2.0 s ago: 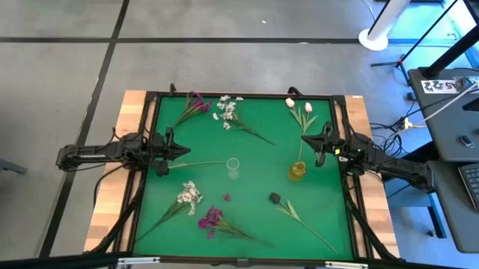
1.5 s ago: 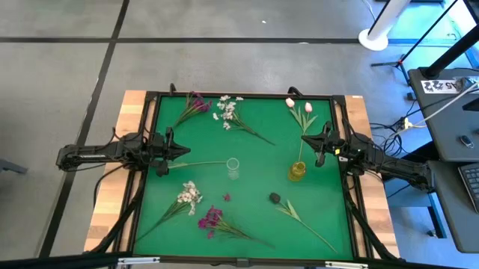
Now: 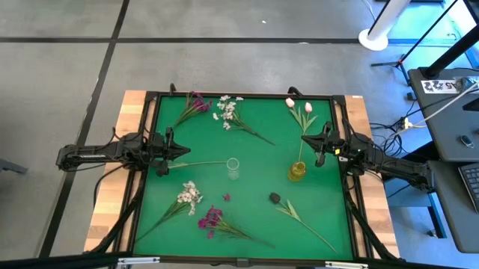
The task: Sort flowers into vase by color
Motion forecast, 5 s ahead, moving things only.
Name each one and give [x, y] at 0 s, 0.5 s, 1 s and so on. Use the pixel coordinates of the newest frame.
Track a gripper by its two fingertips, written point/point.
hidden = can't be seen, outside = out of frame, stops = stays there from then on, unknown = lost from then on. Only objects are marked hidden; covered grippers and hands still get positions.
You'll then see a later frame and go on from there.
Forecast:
robot's right gripper: [302, 137]/[302, 137] [302, 137]/[302, 137] [302, 137]/[302, 137] [302, 137]/[302, 137] [302, 137]/[302, 137] [302, 137]/[302, 137] [302, 137]/[302, 137] [302, 137]/[302, 137] [308, 132]/[308, 132] [312, 116]/[312, 116] [300, 115]/[303, 113]

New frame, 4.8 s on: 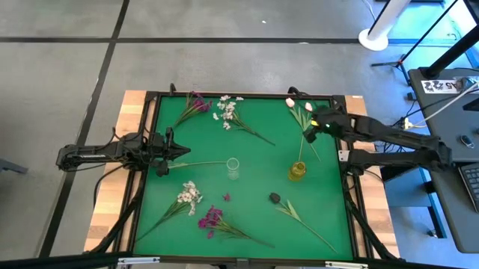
robot's right gripper: [311, 117]/[312, 117] [308, 112]/[312, 109] [308, 122]/[312, 121] [298, 121]/[302, 119] [298, 125]/[302, 123] [296, 125]/[299, 123] [298, 125]/[298, 125] [297, 121]/[301, 119] [306, 121]/[314, 119] stops

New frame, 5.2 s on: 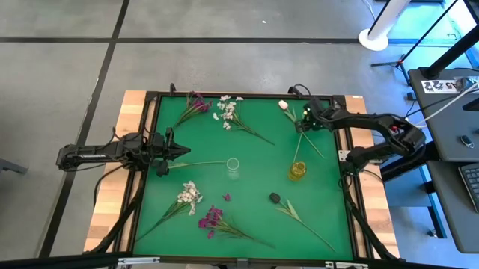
pink tulip: [302, 131] [305, 128] [307, 126] [314, 119] [326, 107] [328, 106] [329, 104] [310, 110] [292, 136] [320, 136] [322, 133]
robot's right gripper: [304, 124]/[312, 122] [305, 124]/[308, 123] [306, 122]/[307, 121] [306, 108]/[306, 108] [326, 103]/[326, 103] [333, 111]/[333, 111] [329, 108]/[329, 108] [301, 109]/[301, 109] [283, 141]/[283, 141] [309, 138]/[309, 138] [316, 137]/[316, 137]

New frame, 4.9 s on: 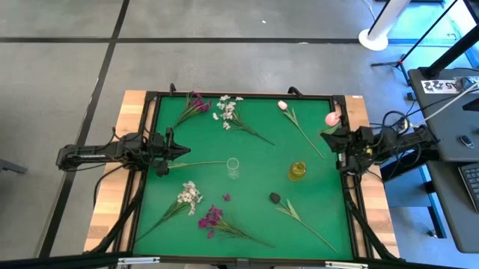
pink tulip: [326, 132] [308, 139] [299, 145] [301, 156] [302, 167] [301, 168] [300, 169] [301, 172] [304, 173] stops
robot's right gripper: [320, 135]/[320, 135] [306, 142]/[306, 142] [300, 145]/[300, 140] [306, 161]/[303, 148] [304, 159]/[303, 147] [316, 128]/[321, 118] [321, 152]/[320, 140] [315, 171]/[318, 161] [321, 182]/[325, 173] [322, 187]/[319, 173] [304, 222]/[303, 207]

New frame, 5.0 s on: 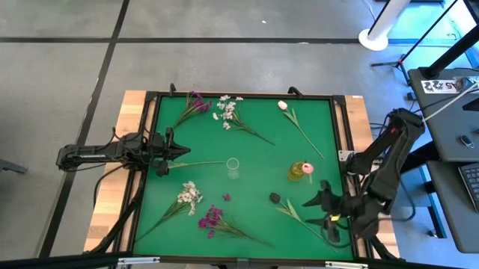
black tulip: [299, 219] [299, 219] [299, 219] [299, 219] [299, 219] [295, 218] [278, 208] [261, 198] [255, 176] [245, 131] [233, 115]
robot's left gripper: [190, 151]/[190, 151] [190, 151]/[190, 151] [190, 151]/[190, 151] [190, 151]/[190, 151] [190, 151]/[190, 151] [190, 151]/[190, 151] [190, 151]/[190, 151] [190, 151]/[190, 151] [186, 146]/[186, 146] [180, 140]/[180, 140] [204, 132]/[204, 132]
robot's right gripper: [304, 222]/[303, 207] [306, 223]/[309, 211] [303, 220]/[309, 210] [297, 221]/[303, 211] [298, 222]/[303, 213] [299, 217]/[299, 216] [277, 205]/[277, 205] [251, 205]/[251, 204] [264, 179]/[264, 179] [244, 120]/[244, 119] [230, 121]/[230, 121]

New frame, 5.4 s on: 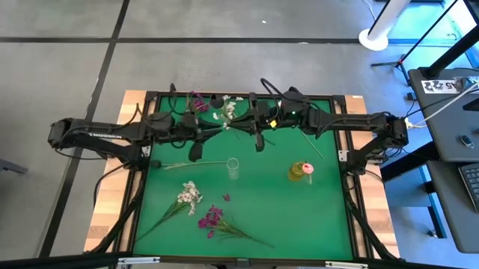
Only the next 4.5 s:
black tulip: [226, 121] [227, 121] [228, 122] [228, 122] [231, 124] [233, 126] [233, 144] [229, 147] [226, 150] [222, 152]
robot's left gripper: [221, 127]/[222, 131] [233, 130]/[233, 138] [235, 135]/[235, 143] [234, 133]/[235, 135] [235, 137]/[235, 137] [234, 145]/[234, 145] [231, 155]/[231, 155] [227, 153]/[227, 153] [228, 156]/[228, 157] [224, 146]/[226, 155]
robot's right gripper: [228, 123]/[228, 123] [228, 124]/[228, 124] [228, 124]/[228, 124] [228, 125]/[228, 124] [231, 127]/[231, 125] [255, 132]/[252, 118] [286, 132]/[287, 118] [308, 121]/[312, 110] [309, 127]/[312, 117] [309, 127]/[312, 117]

